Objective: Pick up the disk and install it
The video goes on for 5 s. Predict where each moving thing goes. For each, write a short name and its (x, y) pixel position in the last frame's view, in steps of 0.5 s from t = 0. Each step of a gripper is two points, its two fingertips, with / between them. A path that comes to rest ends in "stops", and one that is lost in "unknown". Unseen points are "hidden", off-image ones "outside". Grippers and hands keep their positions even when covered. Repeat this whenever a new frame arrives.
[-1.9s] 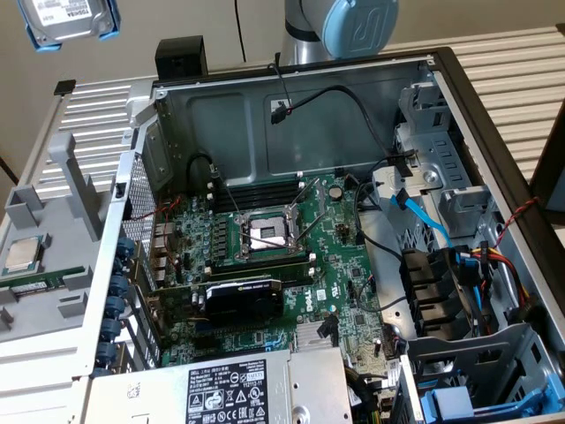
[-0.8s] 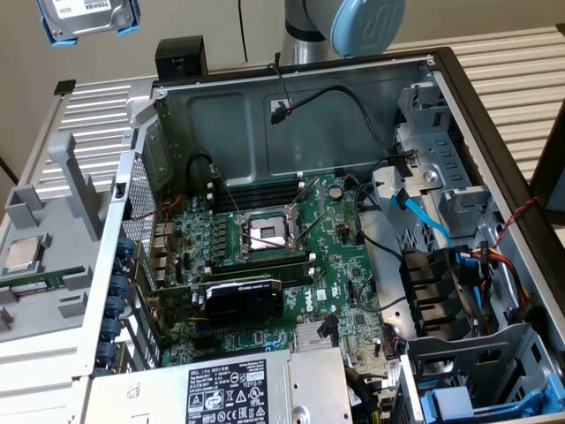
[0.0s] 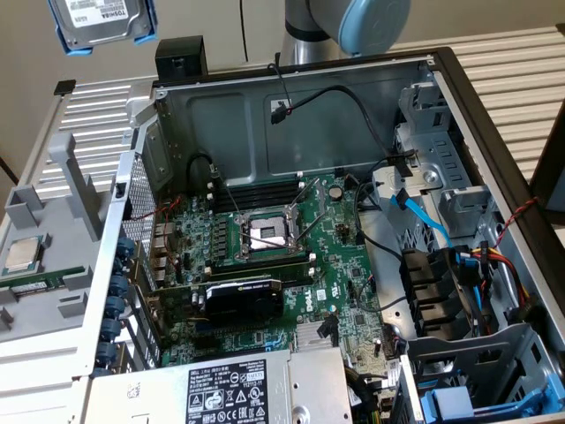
hard disk in blue caddy: (102, 20) (117, 23) (134, 24) (149, 26) (161, 28) (169, 32) (179, 34) (189, 36) (199, 37) (210, 39) (221, 40)

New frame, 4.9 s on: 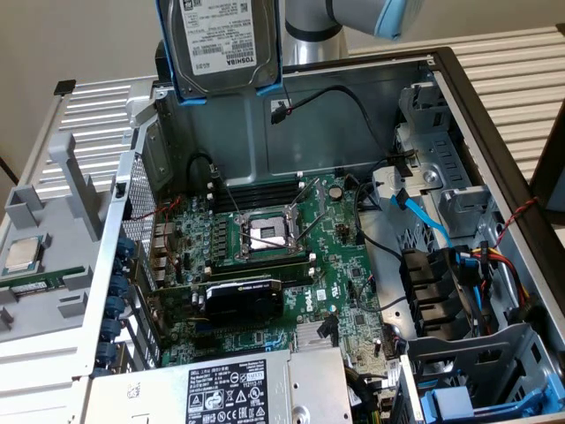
hard disk in blue caddy: (220, 40) (228, 41) (237, 42) (248, 44) (261, 43) (275, 42) (289, 41) (303, 41) (315, 41) (323, 44) (331, 48)

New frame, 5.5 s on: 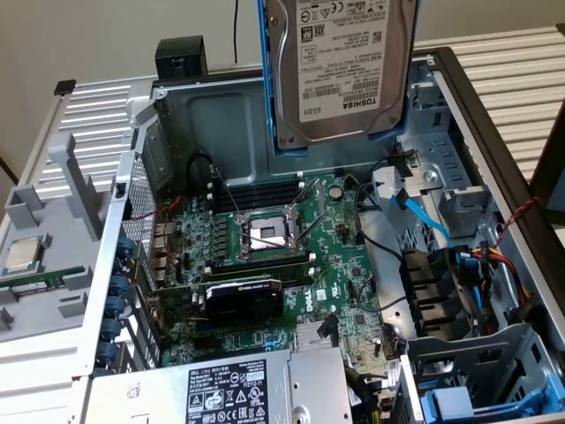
hard disk in blue caddy: (339, 54) (347, 62) (356, 71) (366, 82) (386, 87) (407, 90) (430, 92) (454, 91) (476, 90) (493, 90) (505, 90)
black robot gripper: outside outside (318, 15)/(317, 5) (327, 28)/(325, 16) (347, 34)/(344, 21) (371, 37)/(367, 24) (397, 38)/(392, 25) (424, 37)/(418, 24) (452, 37)/(444, 23) (474, 36)/(465, 23) (489, 36)/(479, 23)

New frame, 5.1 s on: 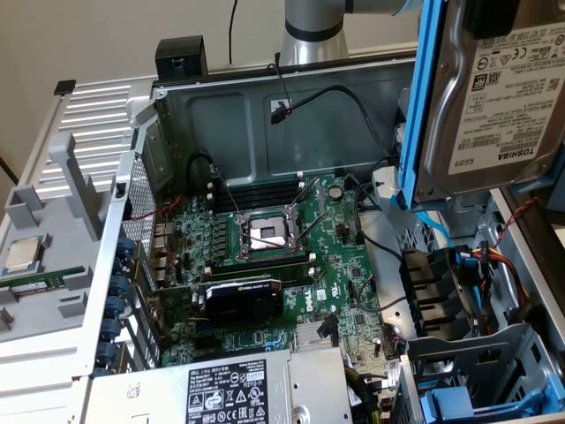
hard disk in blue caddy: (507, 90) (507, 90) (507, 90) (512, 98) (518, 110) (522, 125) (523, 148) (523, 172) (521, 189) (519, 207) (518, 225)
black robot gripper: (492, 36)/(482, 23) (492, 36)/(482, 23) (492, 36)/(482, 23) (498, 44)/(488, 30) (505, 56)/(495, 42) (512, 73)/(502, 59) (516, 100)/(506, 85) (519, 130)/(508, 113) (518, 158)/(508, 140) (517, 185)/(507, 167) (515, 209)/(505, 190)

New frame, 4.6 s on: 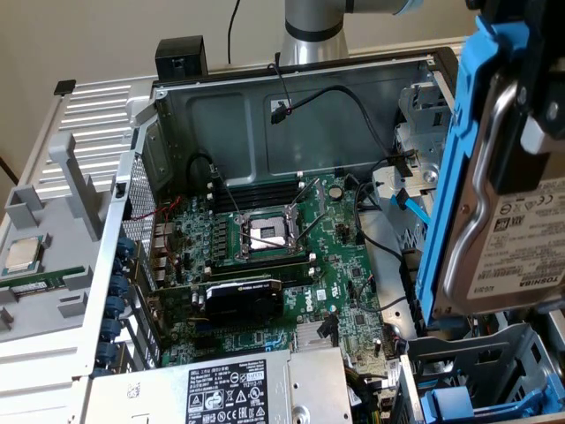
hard disk in blue caddy: (519, 210) (517, 229) (516, 242) (516, 253) (515, 259) (514, 264) (514, 270) (512, 273) stops
black robot gripper: (516, 191)/(507, 172) (515, 214)/(505, 195) (514, 230)/(504, 211) (514, 241)/(504, 222) (513, 248)/(504, 229) (513, 255)/(503, 236) (512, 262)/(502, 243) (510, 265)/(500, 246) (508, 265)/(498, 246) stops

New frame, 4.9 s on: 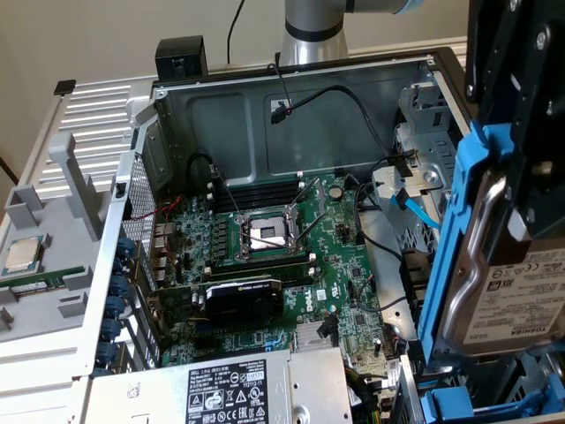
hard disk in blue caddy: (508, 271) (507, 271) (506, 270) (505, 270) (504, 269) (502, 269) (500, 271) (499, 274) (497, 276) (496, 279) (495, 282)
black robot gripper: (506, 263)/(496, 244) (504, 263)/(495, 244) (503, 263)/(494, 243) (501, 263)/(492, 243) (500, 262)/(491, 243) (498, 262)/(490, 243) (497, 264)/(488, 245) (495, 267)/(486, 248) (493, 270)/(484, 251) (491, 274)/(483, 254) (490, 278)/(482, 258)

